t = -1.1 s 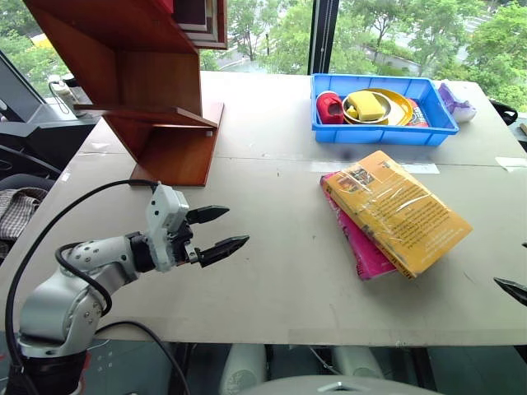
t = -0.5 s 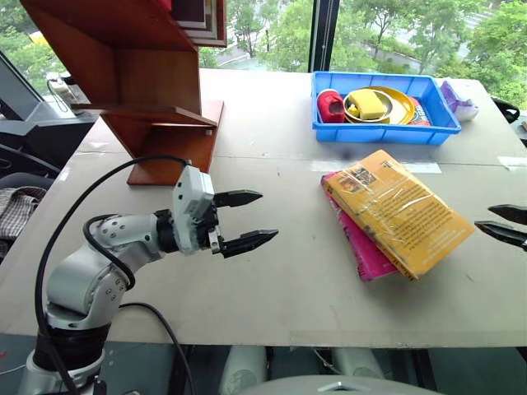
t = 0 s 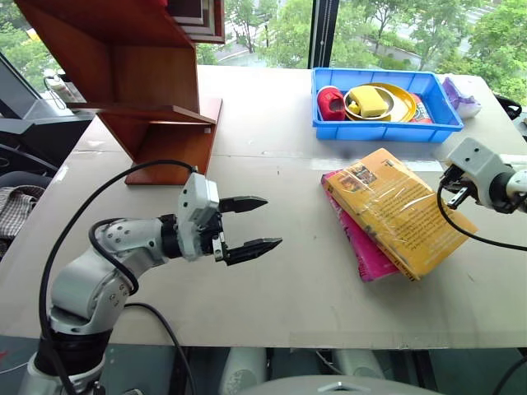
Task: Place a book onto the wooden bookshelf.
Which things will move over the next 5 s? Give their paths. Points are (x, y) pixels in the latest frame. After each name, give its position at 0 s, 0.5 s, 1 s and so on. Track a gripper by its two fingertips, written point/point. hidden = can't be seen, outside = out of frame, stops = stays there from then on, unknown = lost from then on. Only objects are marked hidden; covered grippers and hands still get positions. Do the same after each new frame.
yellow book: (397, 209) (382, 216) (351, 226) (335, 230) (333, 230) (324, 231) (318, 233) (322, 233) (331, 231) (325, 222) (304, 134)
pink book: (376, 218) (369, 218) (343, 226) (331, 231) (329, 231) (325, 232) (323, 232) (325, 232) (333, 231) stops
left gripper: (268, 202)/(282, 239) (265, 206)/(282, 244) (257, 213)/(274, 250) (241, 223)/(258, 258) (236, 228)/(254, 262) (228, 233)/(242, 258) (230, 236)/(239, 252) (275, 229)/(268, 243) (295, 220)/(288, 236) (284, 219)/(280, 228) (262, 133)/(259, 141)
right gripper: (430, 189)/(431, 198) (403, 200)/(405, 207) (377, 207)/(378, 213) (372, 209)/(374, 214) (378, 219)/(378, 224) (414, 209)/(409, 236) (442, 203)/(433, 249) (440, 209)/(431, 263) (440, 205)/(429, 260) (437, 206)/(426, 260) (441, 183)/(425, 234)

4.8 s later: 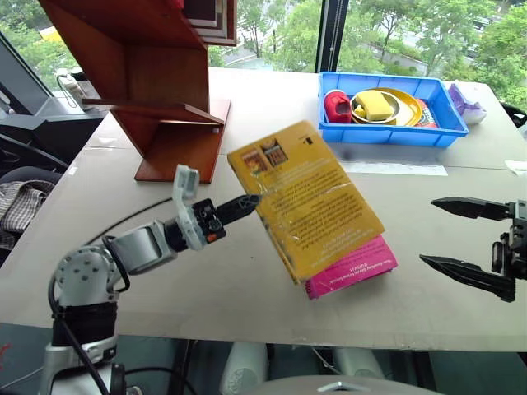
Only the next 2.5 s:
yellow book: (303, 198) (306, 37) (198, 29) (154, 77) (134, 97) (136, 94)
pink book: (335, 232) (335, 232) (335, 232) (331, 230) (324, 231) (328, 230)
left gripper: (261, 197)/(259, 207) (263, 37)/(259, 43) (168, 25)/(165, 12) (148, 89)/(147, 75) (124, 123)/(112, 72) (237, 156)/(258, 183)
right gripper: (431, 202)/(419, 256) (455, 155)/(435, 202) (434, 146)/(413, 190) (436, 125)/(412, 174) (433, 122)/(408, 170) (439, 143)/(420, 184)

